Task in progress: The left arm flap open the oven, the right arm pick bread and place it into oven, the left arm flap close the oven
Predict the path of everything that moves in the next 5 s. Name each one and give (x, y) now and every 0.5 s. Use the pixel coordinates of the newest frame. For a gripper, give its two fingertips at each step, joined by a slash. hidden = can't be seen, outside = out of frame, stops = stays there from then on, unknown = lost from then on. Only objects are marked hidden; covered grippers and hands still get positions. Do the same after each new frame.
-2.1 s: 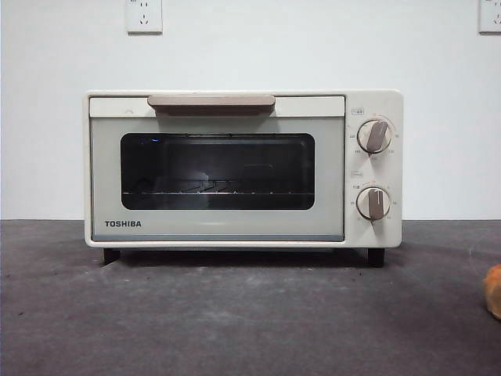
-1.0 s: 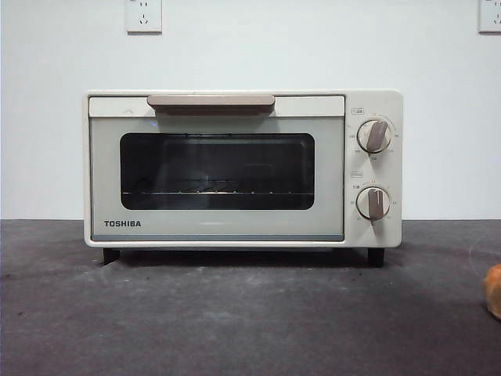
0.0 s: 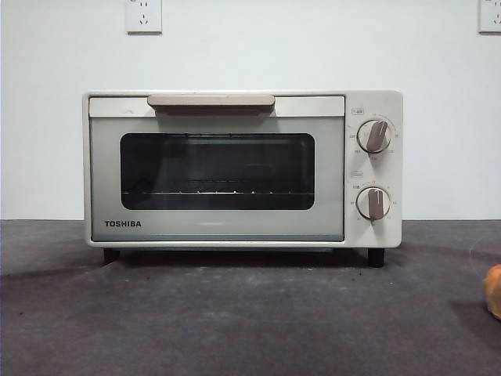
golden bread roll: (495, 291) (495, 291) (495, 291) (495, 291) (495, 291) (495, 291) (495, 291) (494, 286) (483, 185) hidden hidden
left gripper: outside outside outside outside outside outside outside outside outside (113, 26)/(119, 20) (144, 48)/(150, 43)
right gripper: outside outside outside outside outside (496, 243)/(499, 235) (491, 299)/(499, 285) (499, 286)/(499, 274) (488, 188)/(499, 176) outside outside

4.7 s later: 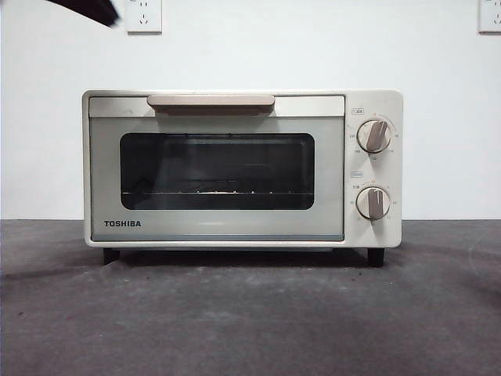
golden bread roll: hidden hidden hidden hidden hidden hidden hidden hidden (497, 4) (364, 64) (282, 124)
oven door with window and brown handle: (217, 168) (217, 168) (217, 168) (217, 167) (215, 167) (211, 171) (205, 199) (201, 253) (200, 268) stops
left gripper: (113, 26)/(119, 20) (171, 68)/(178, 63) (195, 94)/(201, 90) (197, 99)/(203, 94) (186, 104)/(193, 100) (183, 123)/(191, 119) (173, 189)/(181, 184) (171, 251)/(180, 246) (139, 147)/(149, 141) outside outside
right gripper: outside outside outside outside outside outside outside outside outside (272, 79)/(309, 92) (262, 107)/(297, 119)

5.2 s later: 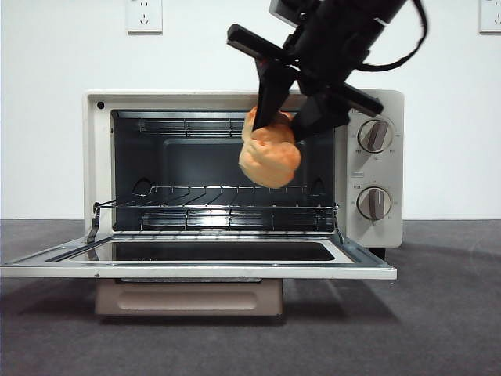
golden bread roll: (269, 150) (267, 172) (255, 180) (246, 181) (246, 181) (246, 181) (246, 181) (246, 179) (247, 175) (248, 165) (250, 174)
oven door with window and brown handle: (200, 268) (200, 268) (200, 268) (200, 268) (200, 268) (200, 268) (200, 268) (200, 263) (199, 249) (209, 175) (217, 168)
left gripper: outside outside outside outside (3, 70)/(9, 66) (18, 209)/(26, 202) outside outside (19, 282)/(27, 275) (76, 178)/(75, 183) (88, 126)/(86, 131)
right gripper: (253, 131)/(287, 143) (253, 156)/(285, 166) (232, 157)/(292, 174) (243, 87)/(319, 114) outside outside outside outside outside outside outside

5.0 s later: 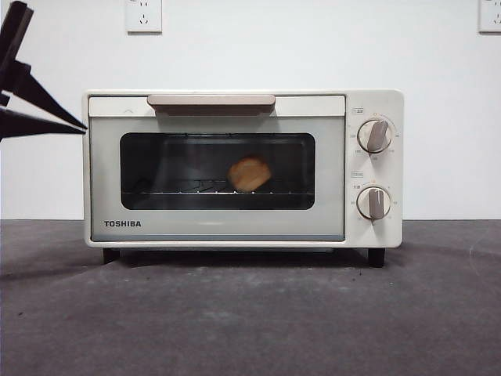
left gripper: (87, 128)/(85, 133) (111, 78)/(109, 82) (121, 49)/(117, 56) outside outside outside outside outside outside outside outside

